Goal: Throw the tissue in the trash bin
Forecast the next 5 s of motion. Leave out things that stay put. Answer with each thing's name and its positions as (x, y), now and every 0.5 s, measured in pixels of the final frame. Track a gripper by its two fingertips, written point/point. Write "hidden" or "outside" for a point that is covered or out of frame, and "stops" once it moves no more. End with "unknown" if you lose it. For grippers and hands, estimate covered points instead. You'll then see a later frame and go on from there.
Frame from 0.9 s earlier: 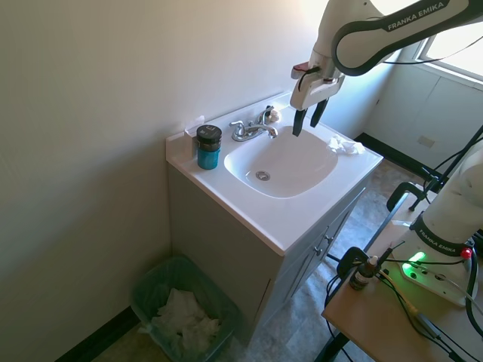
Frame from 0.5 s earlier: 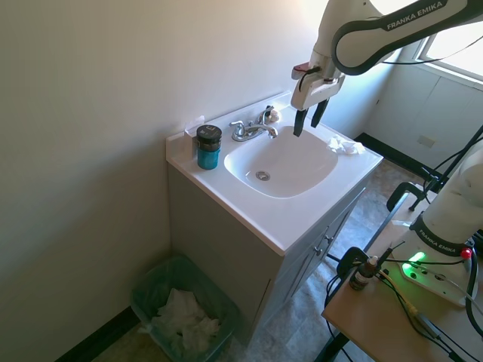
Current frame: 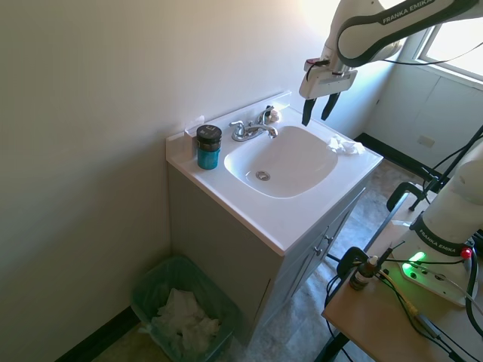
crumpled white tissue: (346, 146) (346, 146) (346, 146) (345, 146) (343, 144) (336, 142) (331, 136) (311, 114) (272, 139) (225, 180) (195, 209)
gripper: (324, 119)/(306, 124) (337, 123)/(319, 126) (344, 135)/(326, 138) (344, 142)/(325, 145) (341, 140)/(323, 144) (332, 141)/(322, 142) (322, 132)/(320, 132) (300, 111)/(299, 112) (258, 132)/(258, 132) (201, 179)/(201, 179) (179, 209)/(179, 209)

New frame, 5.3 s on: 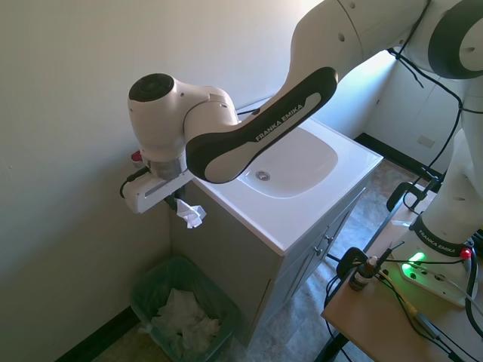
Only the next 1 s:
crumpled white tissue: (190, 214) (176, 285) (172, 304)
gripper: (178, 208)/(178, 208) (183, 203)/(177, 208) (200, 168)/(180, 182)

